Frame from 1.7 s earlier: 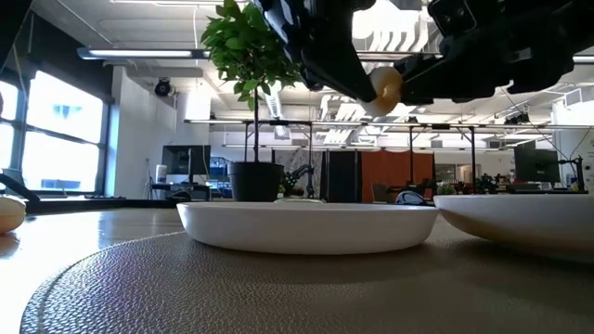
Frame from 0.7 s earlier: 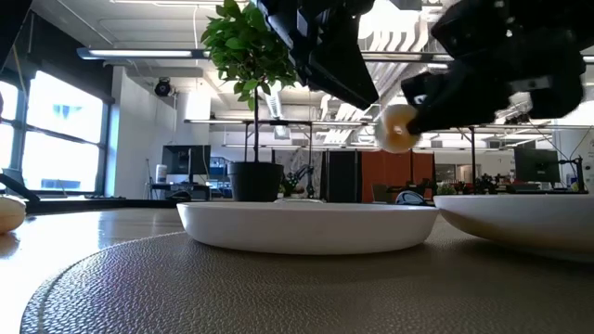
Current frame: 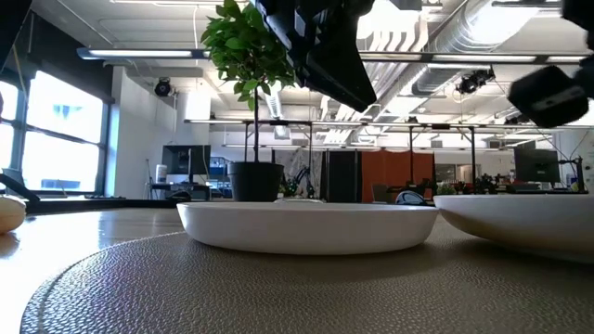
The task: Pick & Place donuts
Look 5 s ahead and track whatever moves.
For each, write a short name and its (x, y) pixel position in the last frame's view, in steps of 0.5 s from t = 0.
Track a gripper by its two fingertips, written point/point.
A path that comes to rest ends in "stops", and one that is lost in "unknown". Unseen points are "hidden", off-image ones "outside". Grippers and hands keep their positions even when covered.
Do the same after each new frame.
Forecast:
green frosted donut: (299, 207) (299, 207) (299, 207) (299, 207) (299, 207) (299, 207) (299, 207) (300, 207) (303, 207) (310, 199) (317, 192)
robot's left gripper: (364, 109)/(372, 101) (361, 110)/(367, 105) (360, 111)/(368, 105) (325, 126)/(333, 118) (248, 80)/(253, 68) (199, 52)/(204, 48) (198, 52)/(203, 47) (198, 52)/(202, 47) (199, 52)/(202, 48) (199, 52)/(202, 47) (205, 49)/(209, 44)
robot's right gripper: outside outside outside/(590, 90) (583, 140)/(516, 139) (398, 93)/(381, 94) (300, 142)/(298, 142) (281, 193)/(287, 185) (293, 207)/(299, 203) (298, 204)/(298, 204) (284, 156)/(284, 156) (333, 166)/(331, 165)

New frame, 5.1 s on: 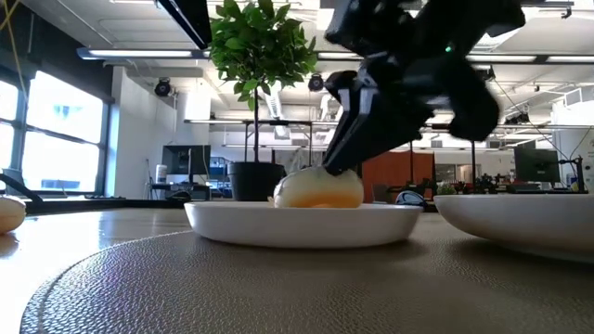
green frosted donut: (318, 190) (321, 196) (323, 201) (325, 208) stops
white donut with dark drizzle: (2, 214) (2, 214) (2, 214) (2, 214) (2, 214) (3, 214) (8, 212) (18, 207) (20, 217) (20, 217) (59, 199)
robot's left gripper: (206, 49)/(210, 44) (206, 49)/(210, 44) (206, 49)/(210, 44) (206, 49)/(210, 44) (152, 36)/(150, 29) outside outside outside outside outside (0, 196)/outside
robot's right gripper: (331, 168)/(328, 166) (322, 169)/(321, 168) (336, 184)/(334, 183) (354, 180)/(338, 174) (377, 153)/(358, 149) (364, 146)/(347, 143) (353, 146)/(339, 143) stops

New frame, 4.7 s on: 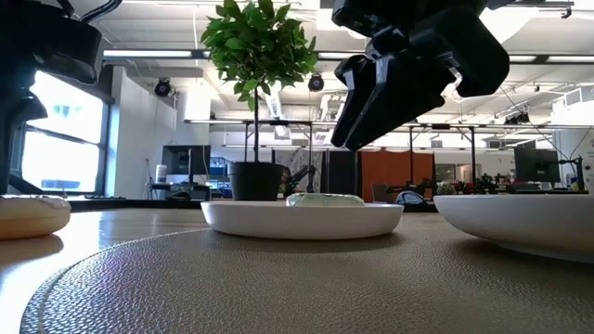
green frosted donut: (325, 208) (325, 208) (325, 208) (325, 208) (328, 208) (341, 208) stops
white donut with dark drizzle: (19, 217) (86, 187) (152, 156) (215, 143) (259, 186) (273, 185) (282, 192) stops
robot's left gripper: outside (4, 199)/outside (26, 218)/(25, 218) (235, 130)/(235, 130) (267, 185)/(267, 184) (276, 177)/(278, 172) (267, 129)/(269, 117) (189, 80)/(186, 69) (43, 47)/(22, 35) outside outside
robot's right gripper: (352, 145)/(338, 142) (351, 144)/(337, 142) (351, 144)/(337, 142) (394, 90)/(376, 96) (430, 84)/(407, 92) (428, 85)/(406, 93) (415, 80)/(394, 89) (358, 33)/(339, 44) (330, 27)/(316, 41) (325, 63)/(312, 73) (322, 73)/(310, 79)

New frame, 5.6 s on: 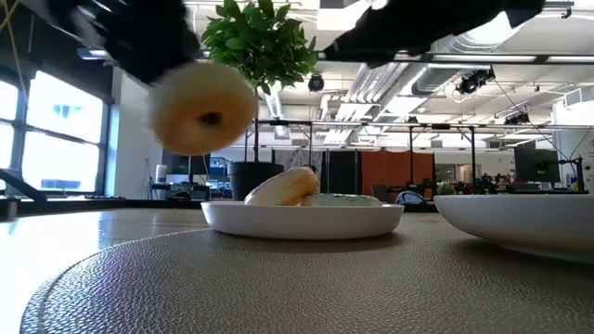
white donut with blue drizzle: (202, 109) (285, 139) (290, 161) (307, 174) (326, 183) stops
robot's left gripper: (208, 117)/(208, 117) (296, 150)/(297, 150) (292, 159)/(295, 161) (306, 140)/(314, 140) (297, 142)/(305, 142) (280, 61)/(290, 57) outside (152, 6)/outside (132, 74)/(134, 59) (135, 78)/(131, 59) (144, 72)/(132, 50)
robot's right gripper: (334, 46)/(323, 55) (394, 54)/(382, 61) (393, 57)/(381, 64) (392, 52)/(380, 60) (392, 52)/(380, 60) outside outside outside outside outside outside/(513, 1)

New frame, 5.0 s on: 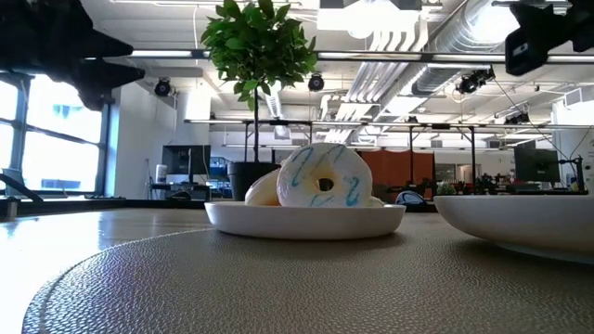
robot's left gripper: (144, 72)/(132, 50) (146, 84)/(135, 63) (145, 88)/(133, 67) stops
robot's right gripper: outside/(513, 1) (541, 3)/(508, 25) stops

